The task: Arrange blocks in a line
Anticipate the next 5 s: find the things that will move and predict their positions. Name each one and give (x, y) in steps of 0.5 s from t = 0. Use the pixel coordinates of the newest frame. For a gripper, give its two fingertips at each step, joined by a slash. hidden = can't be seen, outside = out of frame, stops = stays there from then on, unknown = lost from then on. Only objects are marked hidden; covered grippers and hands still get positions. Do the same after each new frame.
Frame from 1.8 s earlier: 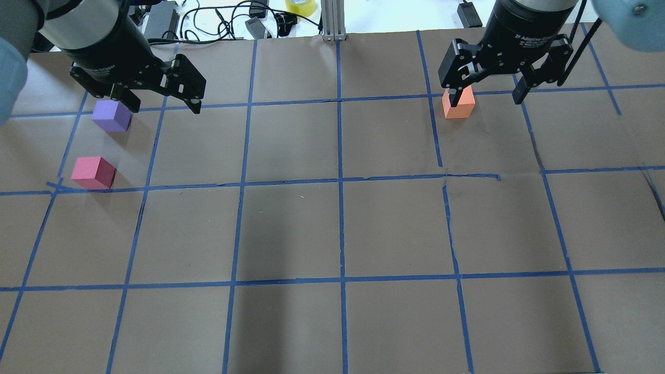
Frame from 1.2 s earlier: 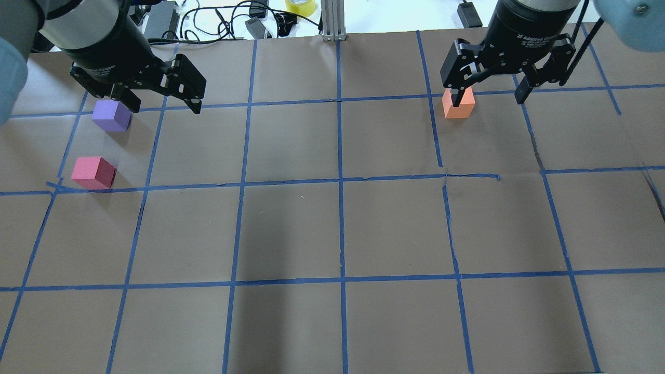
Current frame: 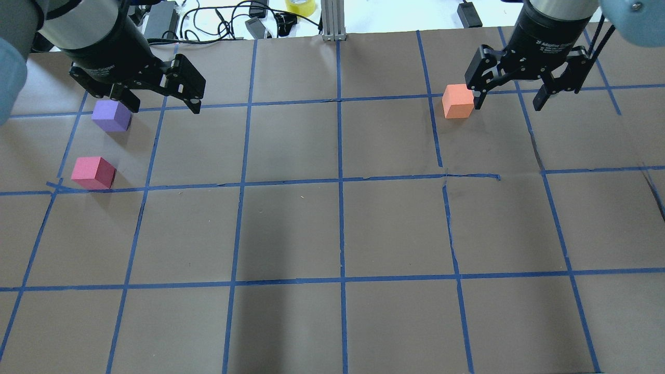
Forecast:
orange cube: (458, 101) (458, 101) (458, 101) (458, 101) (458, 101) (458, 101) (459, 95) (434, 87) (381, 95) (351, 115) (335, 131)
robot's right gripper: (478, 105)/(533, 106) (463, 84)/(508, 85) (448, 83)/(486, 83) (443, 91)/(478, 90) (445, 99)/(479, 97) (445, 102)/(477, 101) (449, 97)/(470, 97) (427, 84)/(449, 84) (369, 95)/(392, 95) (341, 115)/(363, 115) (320, 135)/(342, 135)

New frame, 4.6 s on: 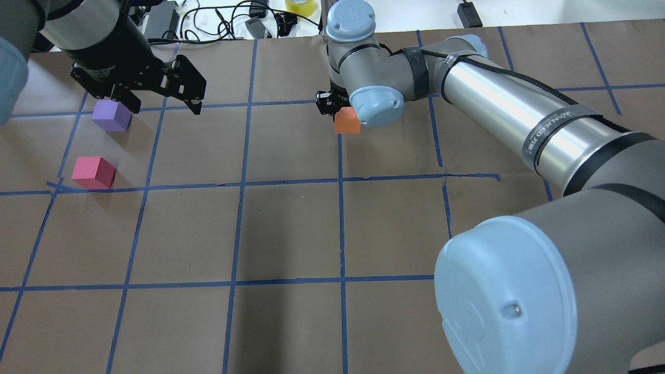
orange cube: (347, 117) (333, 133) (323, 143) stops
robot's left gripper: (142, 110)/(197, 110) (140, 110)/(195, 109) (139, 108)/(195, 108) (140, 109)/(195, 109) (150, 112)/(203, 112) (187, 138)/(232, 137) (209, 157)/(248, 157) (223, 149)/(261, 148) (264, 134)/(301, 132) (297, 129)/(333, 127) (304, 136)/(338, 133)
robot's right gripper: (338, 118)/(359, 118) (318, 137)/(340, 137) (315, 144)/(336, 144) (307, 139)/(341, 140) (313, 121)/(350, 122) (362, 95)/(404, 93) (411, 91)/(462, 86) (422, 97)/(475, 93) (425, 100)/(476, 100) (452, 97)/(504, 96) (467, 97)/(522, 94)

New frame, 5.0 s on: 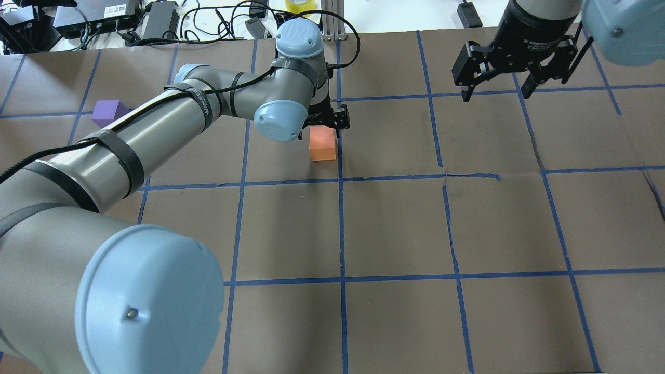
orange cube: (323, 143) (323, 143) (324, 145) (323, 144) (274, 127) (184, 116) (113, 128) (98, 131) (84, 134) (93, 129) (95, 132)
robot's left gripper: (303, 136)/(338, 133) (305, 141)/(339, 139) (313, 145)/(336, 143) (316, 145)/(336, 143) (270, 129)/(289, 127) (179, 115)/(199, 112) (97, 133)/(117, 130) (72, 140)/(91, 138) (79, 137)/(97, 136) (88, 131)/(106, 131) (90, 135)/(108, 134)
robot's right gripper: (466, 97)/(521, 94) (472, 98)/(530, 95) (468, 106)/(525, 104) (469, 115)/(527, 113) (469, 116)/(528, 114) (464, 117)/(523, 116) (455, 120)/(514, 120) (456, 124)/(515, 124) (468, 132)/(527, 130) (465, 129)/(525, 128) (453, 126)/(511, 127)

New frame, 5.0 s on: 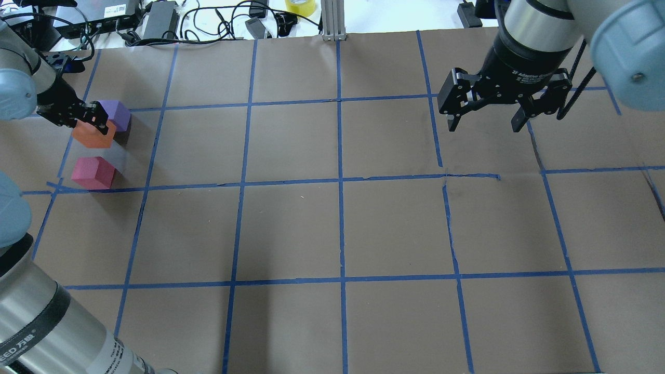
orange cube: (95, 132) (96, 136) (100, 139) stops
robot's left gripper: (90, 135)/(108, 134) (92, 139)/(110, 137) (96, 142)/(114, 141) (99, 144)/(117, 143) (101, 145)/(118, 144) (101, 145)/(118, 144) (99, 149)/(125, 148) (90, 145)/(121, 144) (70, 140)/(103, 140) (63, 126)/(100, 125) (43, 111)/(89, 109)

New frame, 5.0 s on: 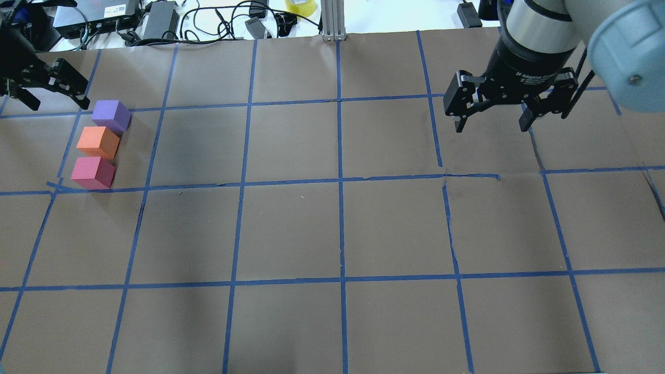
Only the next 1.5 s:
robot's left gripper: (44, 111)/(89, 109) (83, 104)/(136, 93) (155, 107)/(210, 98) (169, 104)/(224, 99)

